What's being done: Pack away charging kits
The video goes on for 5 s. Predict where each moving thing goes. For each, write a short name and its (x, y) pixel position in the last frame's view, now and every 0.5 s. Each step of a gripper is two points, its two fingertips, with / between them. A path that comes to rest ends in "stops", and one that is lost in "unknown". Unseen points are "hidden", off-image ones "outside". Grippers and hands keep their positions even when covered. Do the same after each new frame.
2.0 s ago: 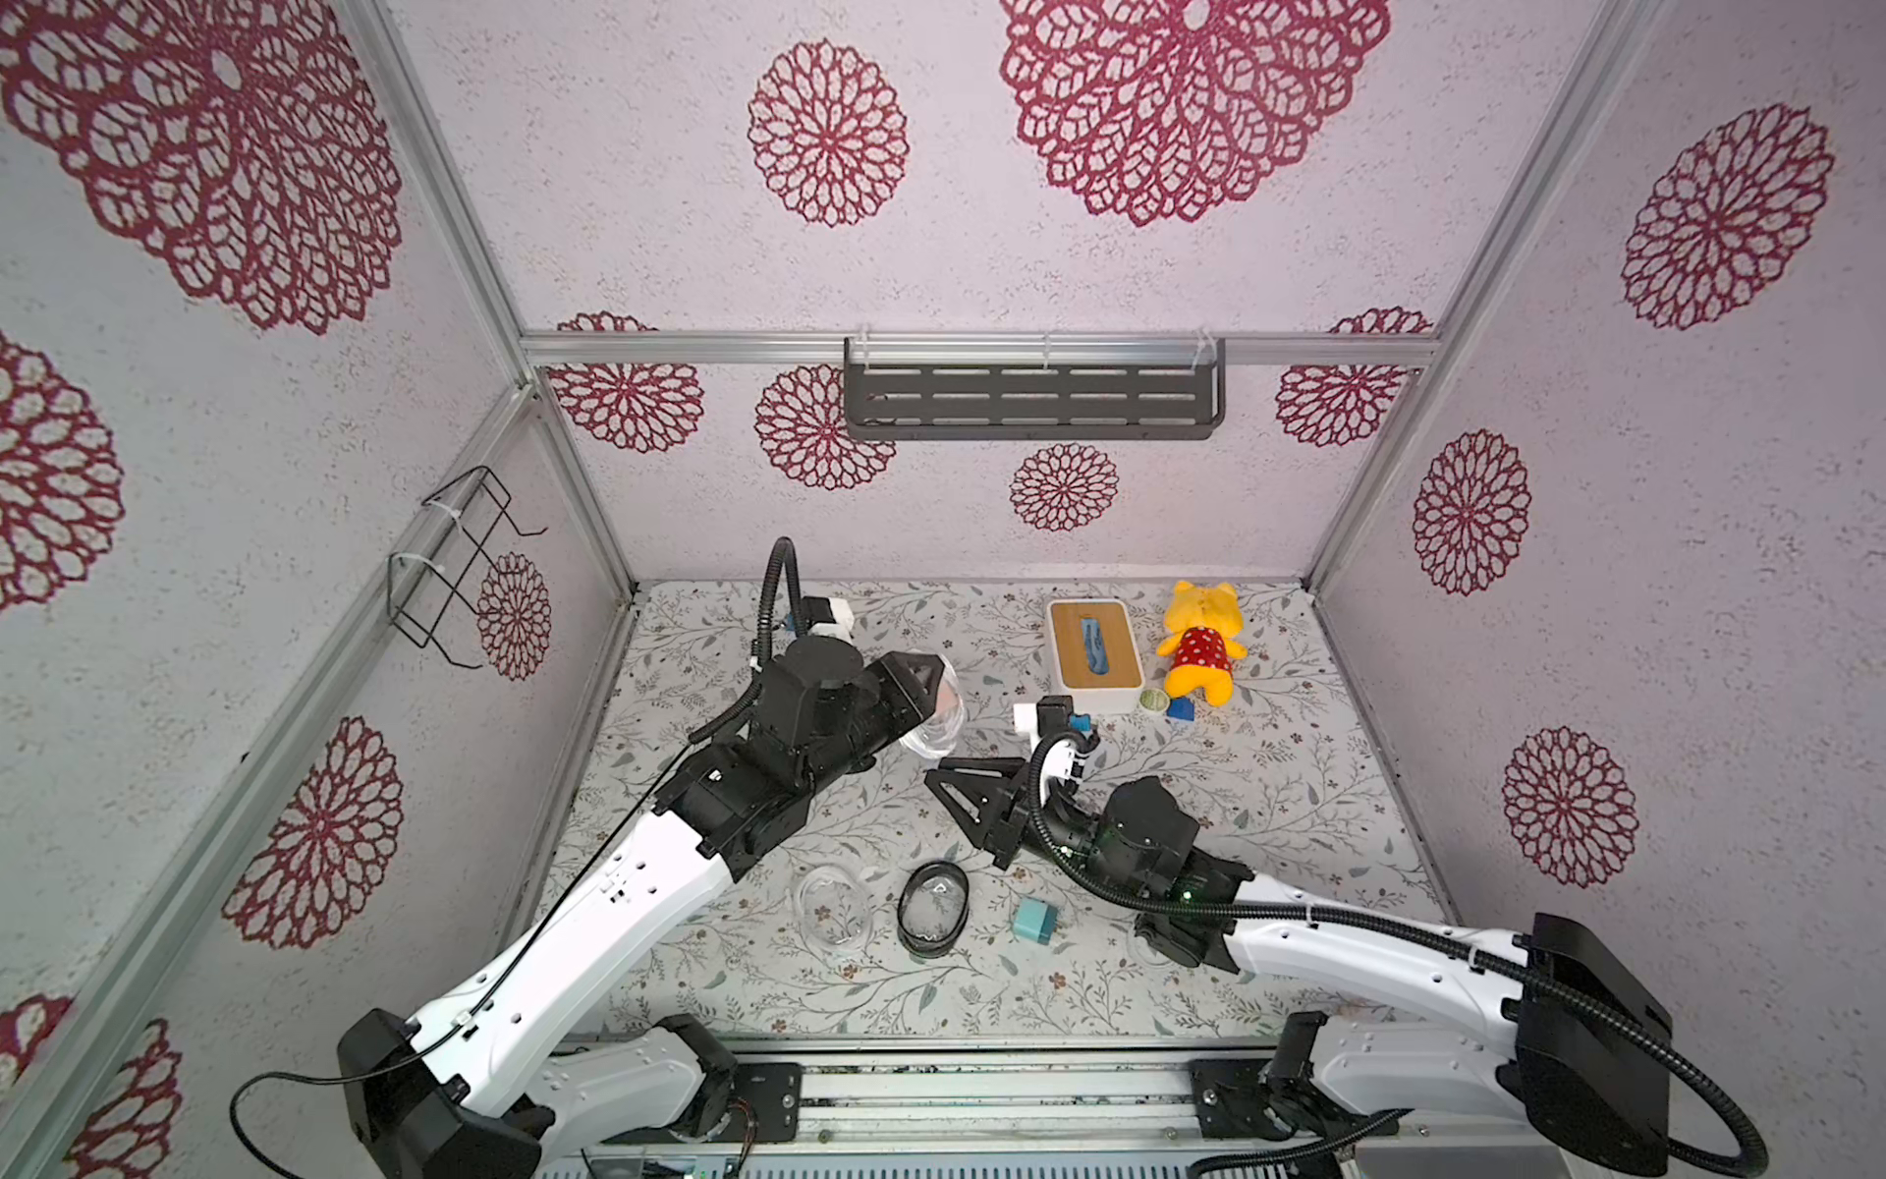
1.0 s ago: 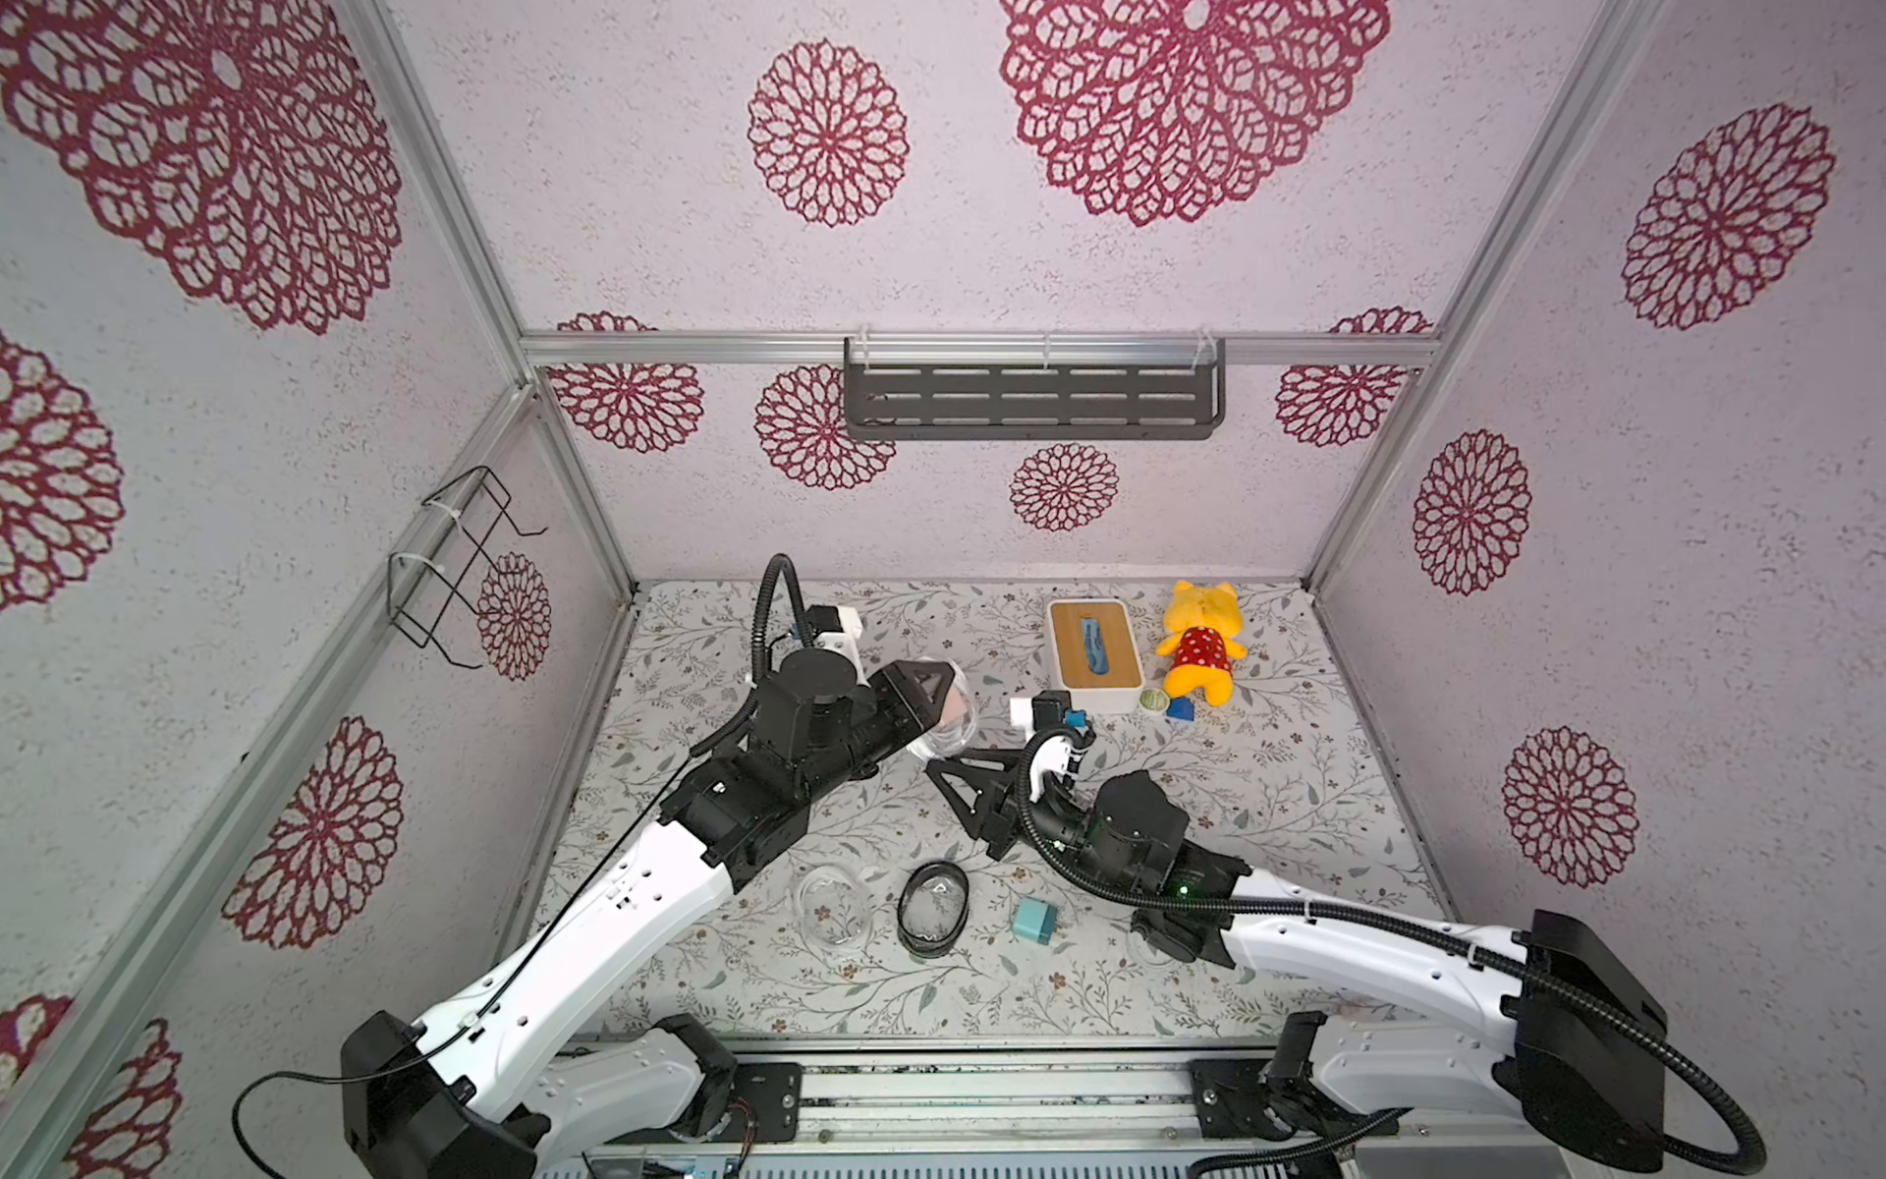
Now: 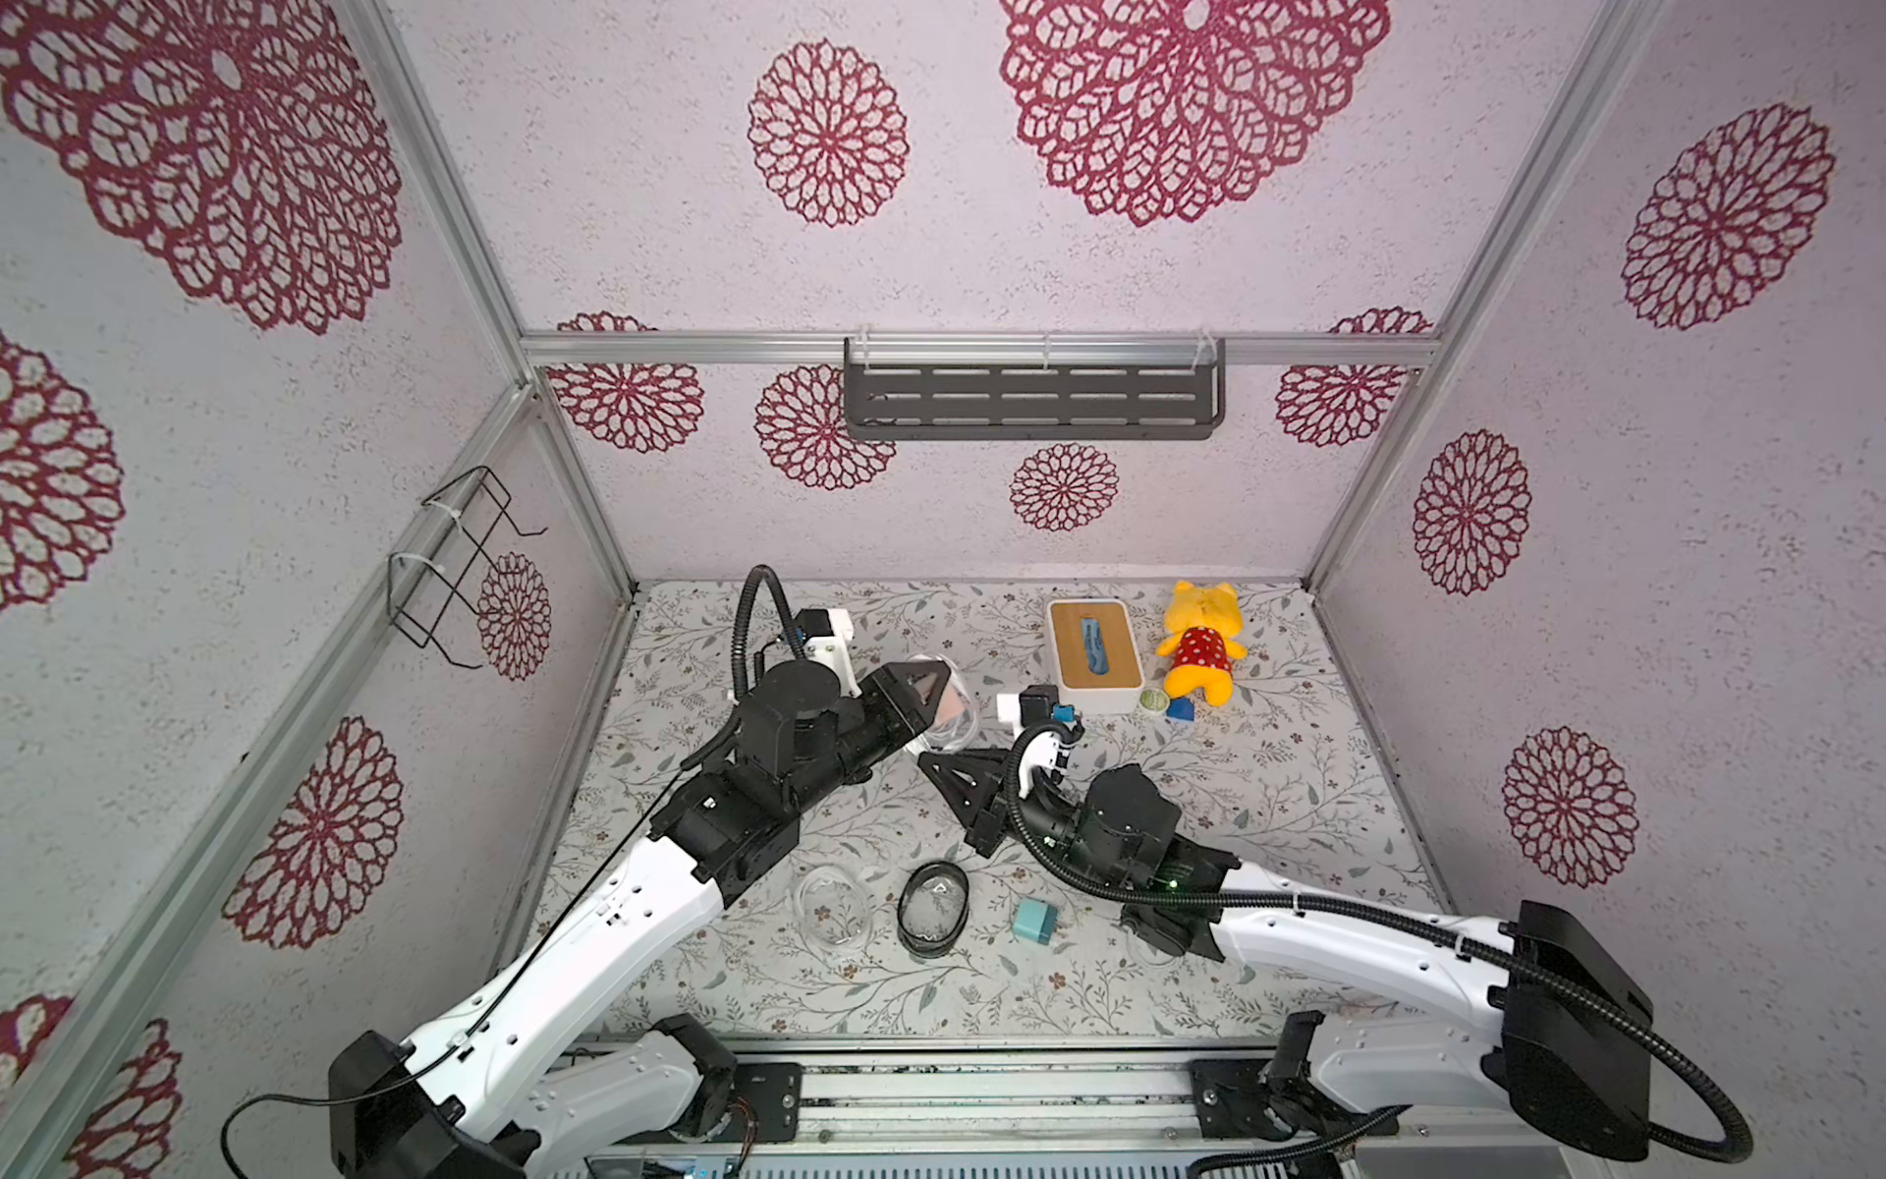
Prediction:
clear pouch with pink charger: (934, 707) (925, 713) (916, 708) (902, 705) (906, 700) (911, 702) (908, 693) (899, 701) (890, 709) (889, 719) (902, 732)
robot's left gripper: (931, 682)/(947, 669) (915, 685)/(932, 673) (904, 682)/(921, 669) (890, 675)/(908, 664) (899, 665)/(916, 655) (902, 665)/(919, 656) (905, 662)/(922, 653) (898, 661)/(915, 652) (877, 670)/(895, 660) (853, 684)/(871, 675) (872, 691)/(887, 682)
robot's right gripper: (922, 756)/(927, 752) (918, 762)/(923, 757) (919, 762)/(921, 760) (922, 770)/(928, 765) (915, 771)/(925, 760) (914, 772)/(927, 754) (896, 760)/(911, 740) (892, 753)/(898, 746) (892, 758)/(893, 756) (890, 766)/(892, 764) (892, 773)/(894, 771)

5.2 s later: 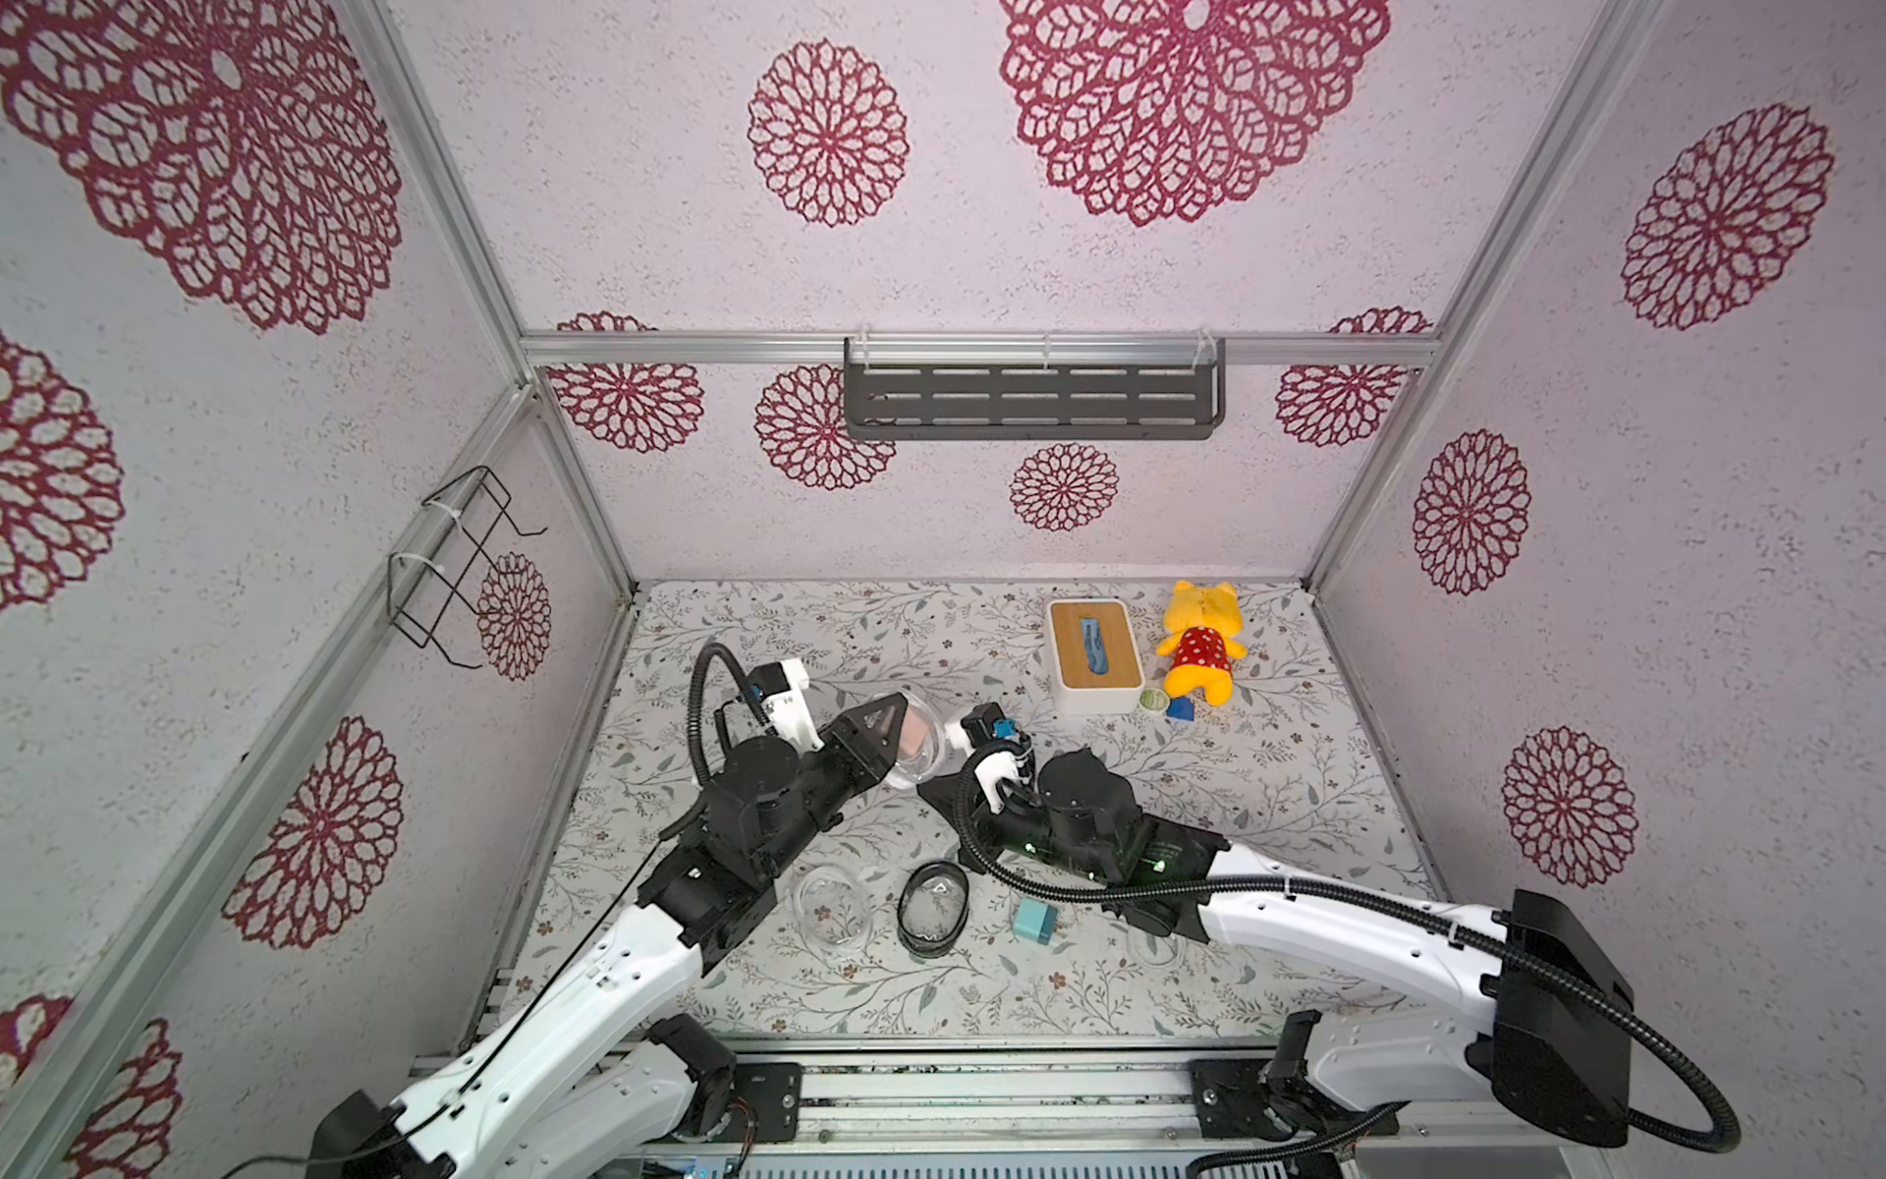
clear pouch with pink charger: (908, 737) (949, 796) (949, 802) (951, 804) (958, 803) (958, 797) (956, 788) (961, 776) (948, 765) (923, 753) (917, 748)
robot's left gripper: (887, 708)/(901, 699) (937, 765)/(950, 753) (932, 782)/(954, 757) (939, 787)/(958, 766) (950, 779)/(961, 768) (948, 778)/(959, 766) (952, 773)/(963, 761) (972, 737)/(983, 730) (953, 737)/(963, 737) (938, 739)/(955, 747) (932, 745)/(941, 749)
robot's right gripper: (917, 789)/(919, 788) (953, 836)/(955, 835) (944, 841)/(946, 840) (942, 841)/(944, 840) (947, 836)/(949, 835) (966, 838)/(968, 837) (984, 828)/(985, 828) (985, 807)/(987, 806) (977, 814)/(978, 812) (936, 807)/(937, 804) (937, 810)/(939, 807)

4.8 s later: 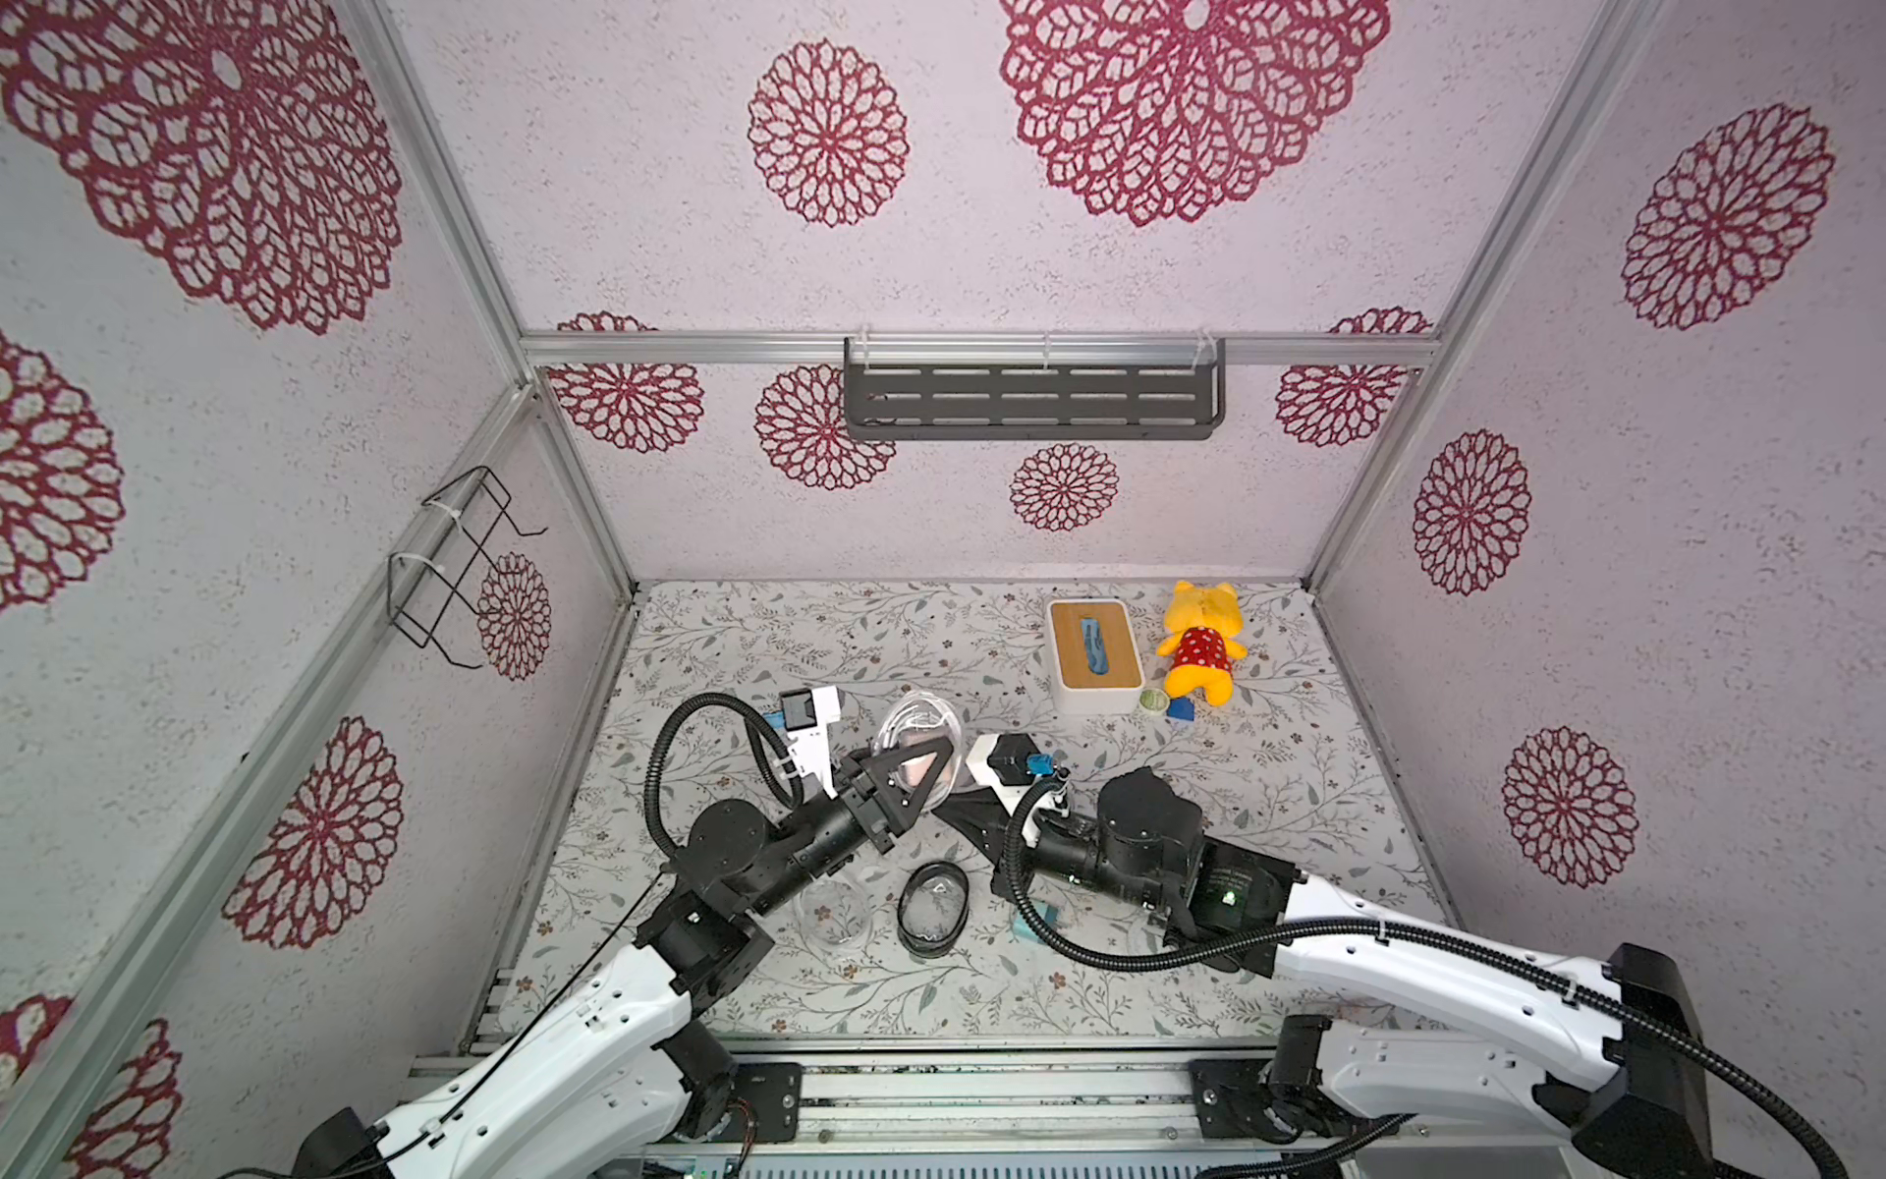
clear pouch with pink charger: (919, 746) (915, 751) (911, 753) (913, 745) (934, 734) (931, 684) (908, 678) (909, 694) (912, 711) (918, 729) (925, 743)
robot's left gripper: (942, 742)/(950, 746) (930, 752)/(940, 755) (930, 750)/(941, 752) (928, 746)/(939, 748) (952, 733)/(964, 735) (957, 707)/(984, 715) (942, 684)/(962, 688) (917, 683)/(934, 675) (915, 686)/(923, 681) (918, 702)/(928, 697) (925, 723)/(938, 719)
robot's right gripper: (931, 807)/(933, 804) (949, 792)/(951, 790) (954, 759)/(956, 756) (954, 743)/(956, 740) (972, 732)/(974, 731) (974, 700)/(975, 699) (927, 730)/(928, 728) (927, 747)/(928, 745) (926, 766)/(928, 765) (955, 759)/(957, 758) (973, 753)/(975, 752)

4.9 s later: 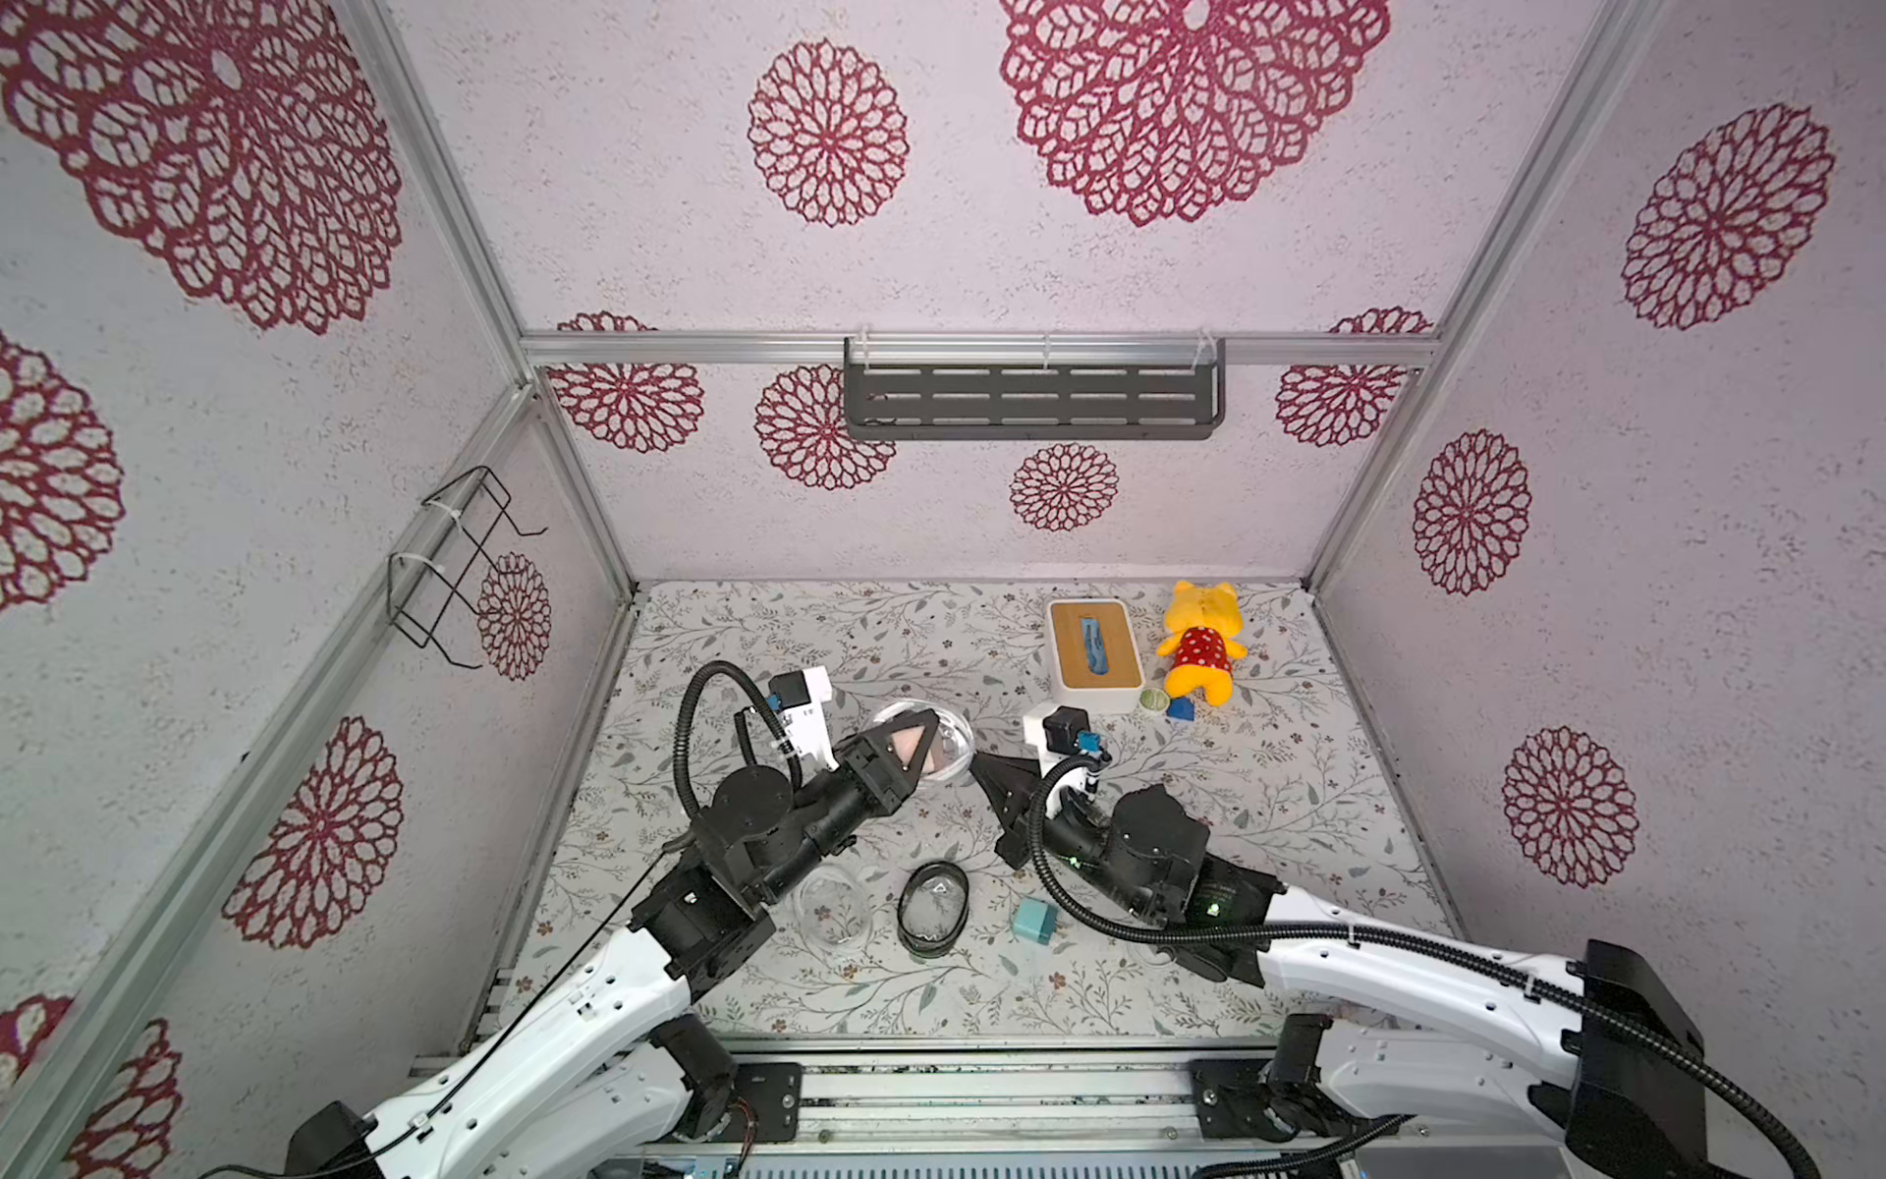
clear pouch with pink charger: (922, 743) (934, 743) (940, 731) (961, 731) (925, 737) (896, 728) (916, 732) (922, 759) (903, 748) (855, 758) (853, 759)
robot's left gripper: (923, 722)/(935, 717) (940, 727)/(955, 722) (952, 712)/(985, 703) (967, 712)/(982, 707) (924, 718)/(939, 713) (903, 713)/(917, 707) (854, 762)/(893, 734) (784, 791)/(822, 746) (758, 811)/(799, 764) (705, 775)/(752, 710) (674, 772)/(726, 714)
robot's right gripper: (971, 756)/(973, 754) (977, 752)/(979, 750) (956, 785)/(958, 782) (944, 803)/(946, 801) (949, 792)/(950, 790) (928, 770)/(929, 768) (951, 760)/(952, 758) (923, 761)/(925, 760) (899, 750)/(925, 742) (896, 708)/(937, 700) (843, 746)/(877, 735)

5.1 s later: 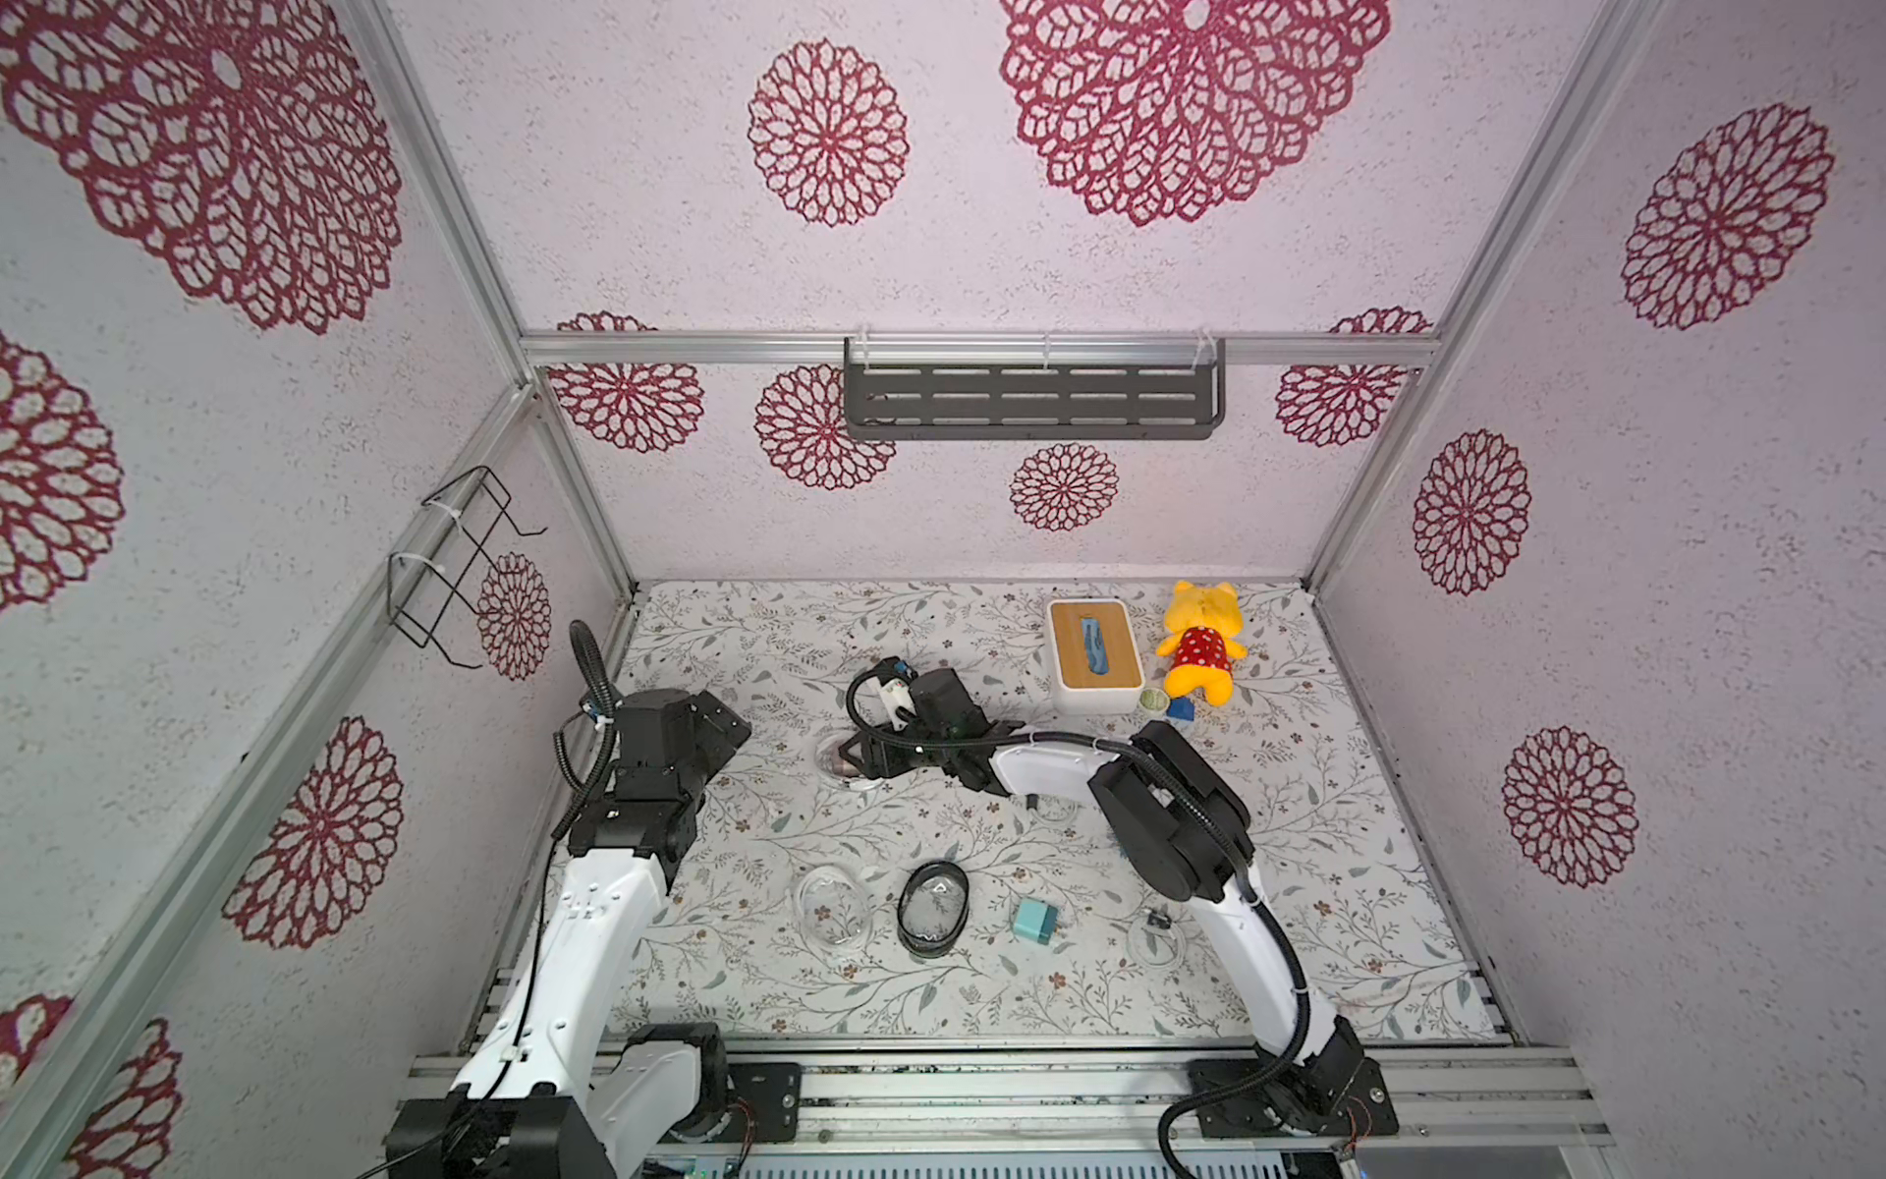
clear pouch with pink charger: (852, 760) (805, 802) (835, 771) (887, 729) (918, 700) stops
robot's left gripper: (668, 765)/(721, 708) (660, 762)/(715, 705) (660, 762)/(716, 705) (662, 760)/(716, 704) (666, 759)/(719, 702) (645, 780)/(701, 717) (741, 852)/(812, 795) (841, 896)/(907, 862) (837, 919)/(894, 886) (812, 929)/(868, 894) (812, 921)/(851, 896)
robot's right gripper: (839, 751)/(869, 740) (812, 788)/(826, 782) (839, 765)/(842, 765) (925, 722)/(927, 722) (913, 681)/(931, 691) (968, 662)/(1015, 677) (1056, 747)/(1124, 757) (1114, 769)/(1184, 780) (1125, 769)/(1190, 782) (1116, 769)/(1178, 782) (1113, 772)/(1174, 785)

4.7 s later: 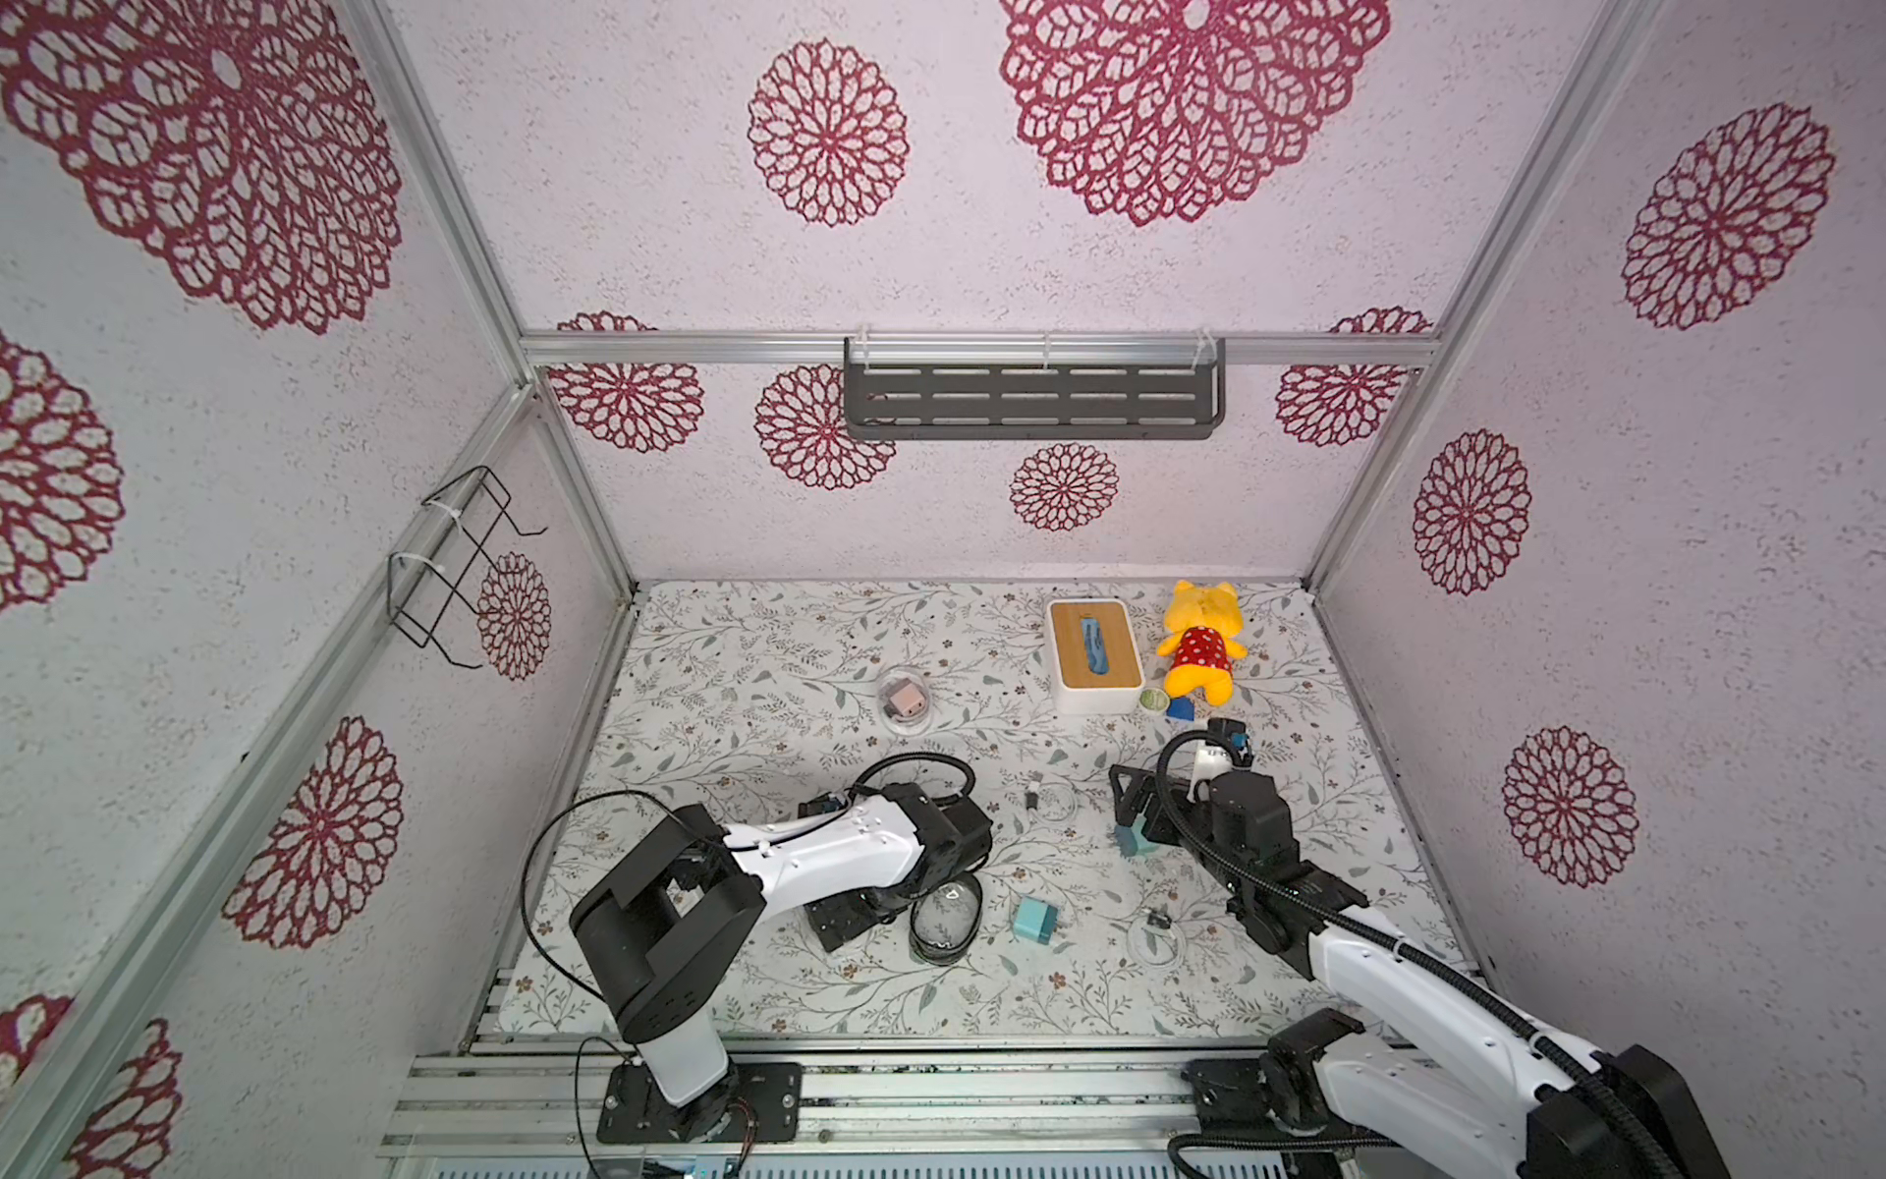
clear white-rimmed pouch: (822, 914) (816, 918) (810, 920) (813, 907) hidden hidden hidden (911, 749) (931, 754) stops
robot's left gripper: (810, 930)/(865, 896) (819, 914)/(841, 900) (826, 906)/(830, 904) (820, 896)/(822, 895) (830, 822)/(832, 821) (823, 709)/(824, 709) (846, 704)/(848, 703) (900, 727)/(902, 727) (929, 737)/(930, 737) (939, 735)/(940, 735) (954, 737)/(955, 737)
robot's right gripper: (1113, 771)/(1175, 784) (1114, 771)/(1176, 785) (1116, 770)/(1177, 784) (1117, 769)/(1178, 784) (1102, 782)/(1149, 797) (1065, 786)/(1103, 796) (1057, 801)/(1084, 805) (1081, 807)/(1085, 807) (1020, 754)/(1023, 754) (985, 772)/(988, 772) (976, 770)/(980, 770)

